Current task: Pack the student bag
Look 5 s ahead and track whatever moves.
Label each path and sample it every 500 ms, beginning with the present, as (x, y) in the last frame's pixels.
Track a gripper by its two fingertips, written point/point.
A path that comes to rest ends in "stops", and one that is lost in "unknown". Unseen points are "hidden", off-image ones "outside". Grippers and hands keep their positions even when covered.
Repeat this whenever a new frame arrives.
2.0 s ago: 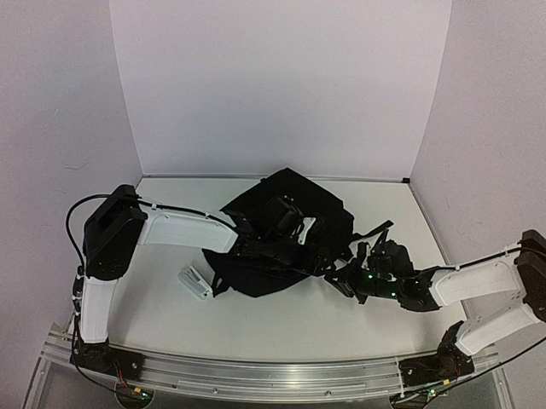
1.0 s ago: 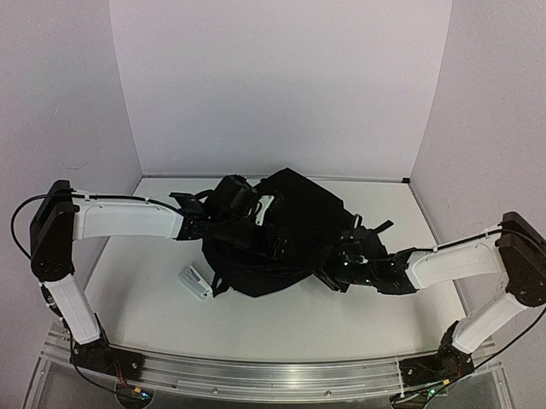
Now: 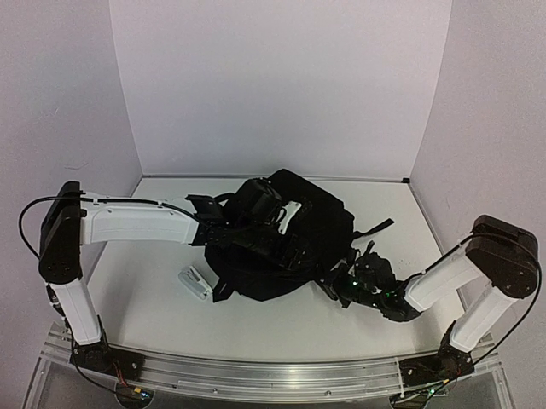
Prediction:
robot's left gripper: (297, 255)/(315, 263) (307, 279)/(319, 283) (300, 275)/(310, 279) (303, 278)/(311, 281) (312, 279)/(312, 279) (303, 271)/(303, 271) (298, 271)/(298, 271) (300, 273)/(300, 273) (298, 274)/(298, 274) (298, 275)/(298, 275) (293, 277)/(293, 277)
robot's right gripper: (315, 278)/(315, 278) (316, 277)/(316, 277) (316, 276)/(316, 276) (315, 277)/(315, 277) (315, 283)/(315, 283) (314, 280)/(315, 282) (311, 260)/(317, 268) (311, 264)/(318, 271) (317, 254)/(328, 267) (320, 248)/(329, 256) (325, 248)/(325, 248)

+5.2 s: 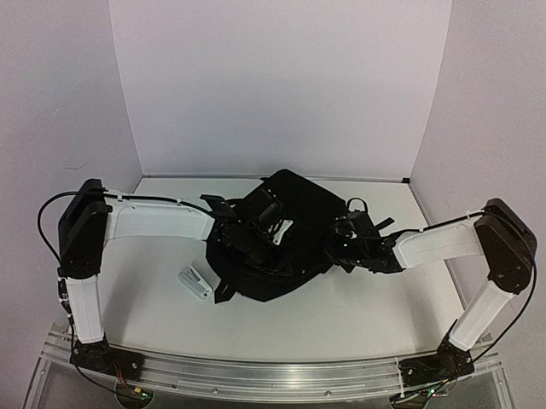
robot's left gripper: (291, 275)/(291, 275) (278, 278)/(278, 278) (266, 277)/(266, 277) (263, 283)/(263, 283) (264, 285)/(264, 285) (261, 284)/(261, 284) (253, 269)/(253, 269) (236, 265)/(236, 265) (241, 256)/(261, 257) (234, 256)/(260, 254) (223, 260)/(251, 255)
robot's right gripper: (327, 247)/(327, 247) (323, 246)/(323, 246) (319, 240)/(324, 244) (306, 255)/(319, 269) (295, 260)/(305, 273) (295, 265)/(295, 265) (304, 260)/(304, 260) (327, 257)/(327, 257) (321, 238)/(341, 249) (298, 250)/(313, 249) (290, 260)/(302, 257)

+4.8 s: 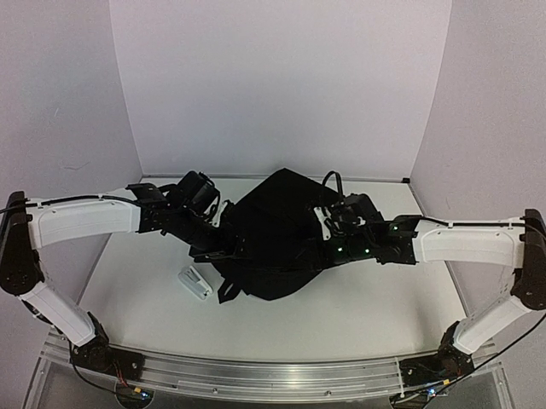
robot's left gripper: (225, 260)/(253, 256) (223, 263)/(249, 257) (240, 264)/(257, 259) (252, 247)/(267, 242) (261, 251)/(276, 248) (248, 251)/(270, 252) (268, 249)/(293, 266) (272, 233)/(298, 247) (286, 254)/(300, 262) (295, 257)/(305, 263) (300, 256)/(306, 260)
robot's right gripper: (293, 259)/(306, 256) (293, 263)/(298, 261) (298, 256)/(298, 256) (302, 260)/(302, 260) (300, 258)/(300, 258) (295, 253)/(295, 253) (296, 250)/(296, 250) stops

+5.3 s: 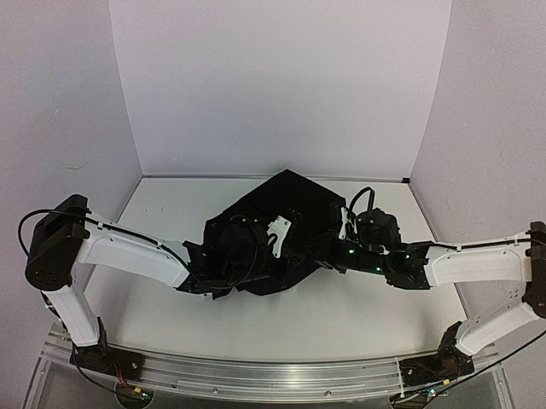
black backpack: (280, 233) (280, 233) (280, 233) (280, 232) (284, 230) (291, 228) (289, 228) (287, 228) (286, 227) stops
robot's left gripper: (303, 256)/(303, 257) (299, 255)/(299, 256) (298, 256)/(299, 256) (291, 258)/(291, 258) (272, 251)/(272, 251) (259, 241)/(260, 241) (258, 243)/(259, 243) (253, 239)/(253, 239) (251, 238)/(252, 238) (248, 237)/(249, 237) (242, 230)/(242, 230)
robot's right gripper: (300, 247)/(300, 247) (314, 230)/(329, 248) (314, 254)/(324, 266) (315, 257)/(315, 258) (308, 249)/(308, 249) (329, 245)/(329, 245) (331, 240)/(332, 240) (296, 228)/(316, 225) (264, 259)/(280, 247) (272, 251)/(272, 251) (285, 248)/(285, 248)

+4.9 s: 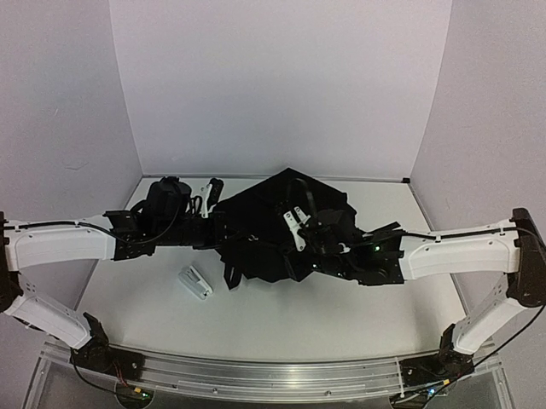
black backpack: (283, 227) (277, 226) (273, 225) (272, 224) (273, 225) (276, 228) (281, 233) (282, 237) (281, 241) (280, 244) (279, 248)
robot's left gripper: (242, 231)/(242, 231) (236, 221)/(236, 221) (203, 204)/(203, 204) (212, 209)/(213, 209) (215, 208)/(215, 208) (216, 209)/(216, 209) (225, 207)/(226, 207) (227, 213)/(228, 213) (236, 227)/(236, 227) (234, 247)/(234, 247) (229, 246)/(229, 246)
robot's right gripper: (283, 248)/(283, 248) (289, 243)/(289, 243) (308, 248)/(308, 248) (253, 234)/(280, 223) (220, 232)/(236, 223) (237, 232)/(238, 232) (264, 239)/(265, 239) (276, 244)/(277, 244) (275, 257)/(278, 256) (246, 260)/(273, 247) (237, 269)/(244, 264)

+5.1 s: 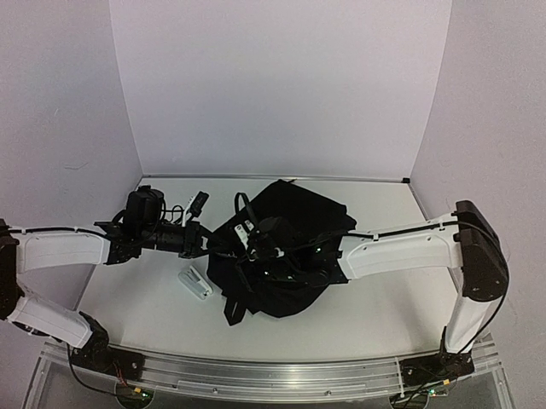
black backpack: (279, 249) (282, 250) (283, 252) (280, 253) (284, 250) (295, 246) (302, 245) stops
robot's left gripper: (226, 244)/(226, 244) (223, 235)/(223, 235) (233, 235)/(233, 235) (230, 247)/(230, 247) (231, 255)/(231, 255) (267, 266)/(267, 266) (283, 254)/(286, 254) (234, 233)/(258, 228) (227, 264)/(249, 251) (251, 260)/(262, 252) (259, 255)/(270, 246)
robot's right gripper: (238, 266)/(240, 265) (248, 258)/(248, 257) (261, 257)/(262, 257) (285, 261)/(320, 259) (316, 258)/(337, 265) (346, 228)/(347, 229) (326, 215)/(355, 216) (293, 239)/(318, 237) (281, 261)/(296, 260) (291, 254)/(291, 254) (298, 247)/(298, 247)

